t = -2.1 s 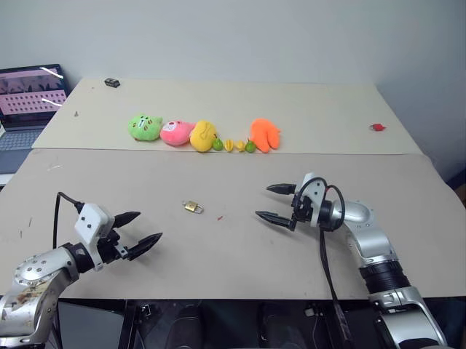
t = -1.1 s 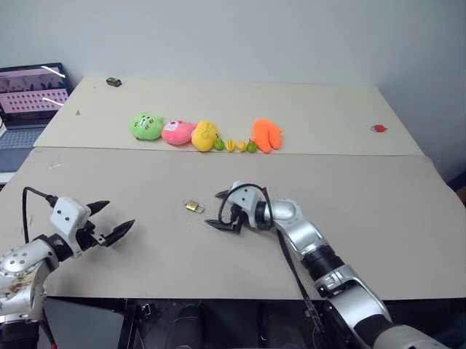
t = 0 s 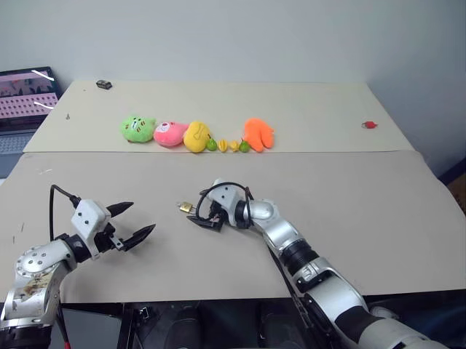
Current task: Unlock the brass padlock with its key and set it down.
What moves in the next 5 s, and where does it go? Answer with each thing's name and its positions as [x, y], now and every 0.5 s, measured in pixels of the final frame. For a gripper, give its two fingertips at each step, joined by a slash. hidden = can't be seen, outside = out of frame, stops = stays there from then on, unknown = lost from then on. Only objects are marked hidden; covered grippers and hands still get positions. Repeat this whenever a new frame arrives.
small silver key: [179, 204] [178, 204] [178, 204] [179, 203] [181, 203] [181, 203] [180, 198] stops
left gripper: [134, 203]/[156, 224] [135, 202]/[157, 223] [135, 201]/[157, 222] [136, 199]/[158, 220] [136, 197]/[158, 217] [136, 195]/[158, 215] [134, 195]/[157, 215] [131, 195]/[155, 215] [130, 195]/[153, 214] [130, 192]/[154, 211] [127, 194]/[151, 213]
right gripper: [199, 193]/[186, 217] [197, 193]/[184, 215] [195, 193]/[183, 213] [195, 194]/[187, 208] [203, 193]/[202, 199] [207, 193]/[207, 196] [196, 194]/[193, 206] [191, 193]/[184, 212] [202, 188]/[193, 205] [195, 195]/[186, 212] [191, 196]/[182, 211]

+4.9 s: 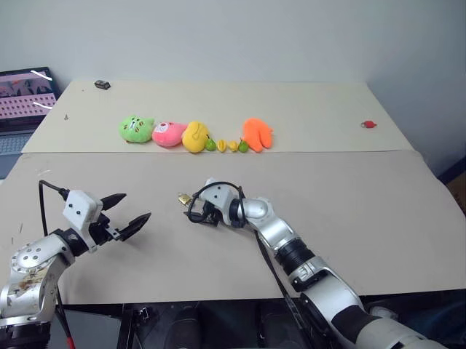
brass padlock: [186, 201] [187, 201] [190, 198] [191, 196] [191, 198] [191, 198] [191, 198] [191, 196] [218, 193] [221, 206] [221, 209]
small silver key: [180, 195] [180, 195] [179, 194] [180, 193] [180, 193] [180, 193] [181, 192] [180, 191] [207, 190] [208, 204] [207, 209]
left gripper: [127, 194]/[151, 213] [127, 194]/[151, 213] [126, 194]/[151, 213] [126, 192]/[151, 210] [126, 190]/[151, 209] [125, 191]/[151, 210] [125, 193]/[151, 212] [126, 188]/[152, 207] [137, 201]/[158, 211] [195, 198]/[199, 197] [204, 202]/[207, 201]
right gripper: [192, 196]/[183, 212] [189, 196]/[181, 208] [189, 194]/[184, 201] [189, 193]/[185, 199] [190, 192]/[182, 204] [190, 192]/[183, 203] [191, 193]/[186, 200] [190, 191]/[185, 199] [217, 188]/[214, 200] [218, 198]/[217, 212] [217, 202]/[217, 217]

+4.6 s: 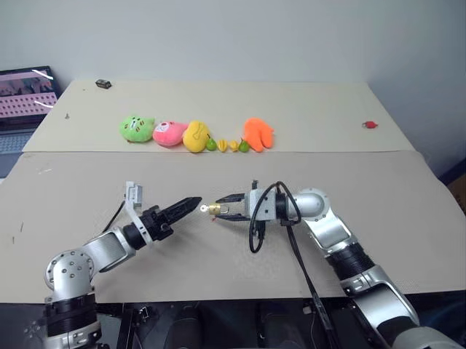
brass padlock: [218, 209] [221, 210] [224, 211] [226, 212] [227, 211] [228, 211] stops
small silver key: [205, 208] [208, 209] [211, 210] [214, 211] [215, 211] stops
left gripper: [199, 199]/[202, 198] [205, 203]/[208, 201] [211, 207]/[213, 205] [216, 211]/[218, 209] [216, 210]/[219, 207] [216, 208]/[219, 205] [216, 207]/[220, 204] [215, 210]/[218, 208] [212, 211]/[215, 209] [215, 210]/[217, 208] [217, 208]/[220, 207]
right gripper: [216, 201]/[215, 216] [218, 203]/[217, 217] [220, 204]/[219, 218] [222, 205]/[221, 218] [224, 205]/[223, 218] [225, 204]/[224, 218] stops

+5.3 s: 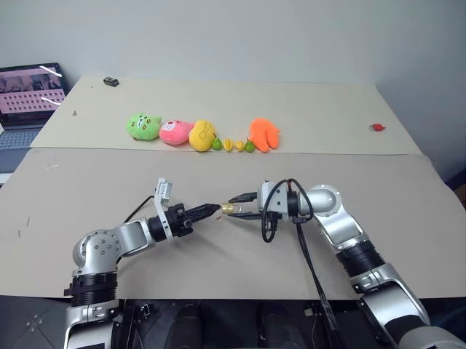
brass padlock: [231, 208] [232, 210] [234, 213] [233, 211] [232, 209] [232, 209] [232, 209] [230, 208] [222, 203] stops
left gripper: [219, 207]/[221, 206] [221, 210]/[223, 209] [223, 212]/[224, 213] [224, 212]/[227, 211] [225, 210]/[231, 211] [228, 209]/[232, 209] [231, 208]/[234, 207] [229, 206]/[232, 204] [220, 201]/[222, 199] stops
right gripper: [228, 201]/[227, 214] [229, 204]/[228, 216] [230, 206]/[229, 218] [229, 205]/[229, 218] [229, 203]/[228, 217] [228, 202]/[228, 216] [228, 200]/[227, 216] [234, 194]/[232, 213] [246, 200]/[246, 205] [233, 197]/[233, 200] [226, 203]/[226, 205]

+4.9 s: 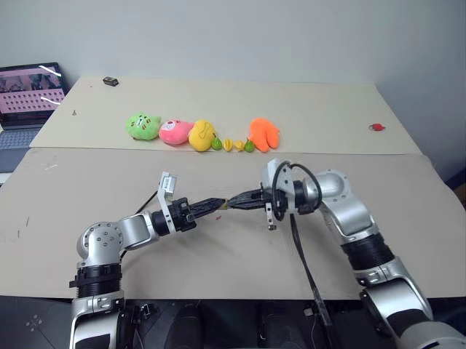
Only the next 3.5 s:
brass padlock: [226, 204] [224, 203] [222, 201] [221, 200] [213, 225] [200, 228] stops
small silver key: [213, 204] [212, 204] [210, 203] [210, 203] [201, 226] [189, 223] [192, 223] [194, 222]
left gripper: [224, 201]/[226, 199] [222, 200]/[224, 199] [220, 199]/[223, 198] [220, 200]/[222, 197] [210, 226]/[213, 224] [197, 216]/[206, 209] [137, 200]/[163, 196] [90, 183]/[128, 182]
right gripper: [226, 202]/[226, 205] [225, 204]/[226, 206] [223, 199]/[223, 200] [223, 188]/[224, 190] [238, 184]/[239, 185] [239, 187]/[240, 188] [273, 187]/[274, 188] [302, 197]/[302, 198]

